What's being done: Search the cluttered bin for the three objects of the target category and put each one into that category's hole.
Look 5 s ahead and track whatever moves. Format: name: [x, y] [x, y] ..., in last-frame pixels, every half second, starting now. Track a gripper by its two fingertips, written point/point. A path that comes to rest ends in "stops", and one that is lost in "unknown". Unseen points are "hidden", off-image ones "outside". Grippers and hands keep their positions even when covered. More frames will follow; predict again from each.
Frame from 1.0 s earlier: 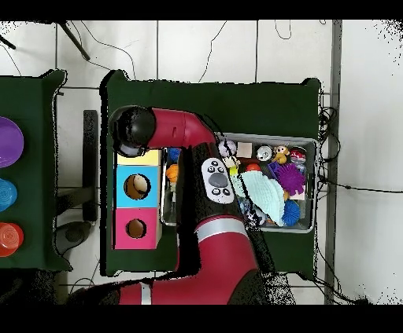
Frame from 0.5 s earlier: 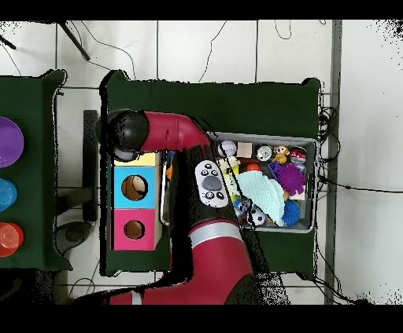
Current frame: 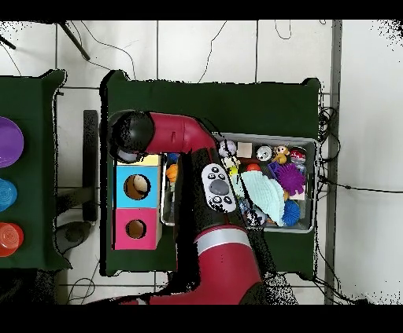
gripper: [134, 146]/[134, 146] [132, 138]/[132, 138] [130, 139]/[130, 139] [127, 144]/[127, 144] [128, 144]/[128, 144] [138, 140]/[138, 140] [142, 141]/[142, 141] [138, 148]/[138, 148] stops

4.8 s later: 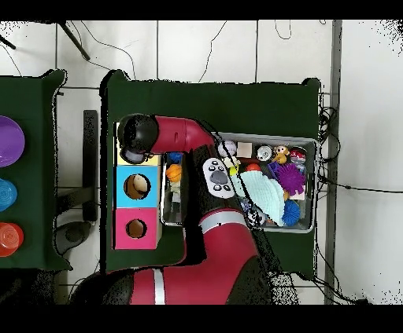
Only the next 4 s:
gripper: [139, 149]/[139, 149] [136, 142]/[136, 142] [136, 142]/[136, 142] [134, 144]/[134, 144] [129, 145]/[129, 145] [145, 135]/[145, 135] [170, 128]/[170, 128] [190, 129]/[190, 129] unknown

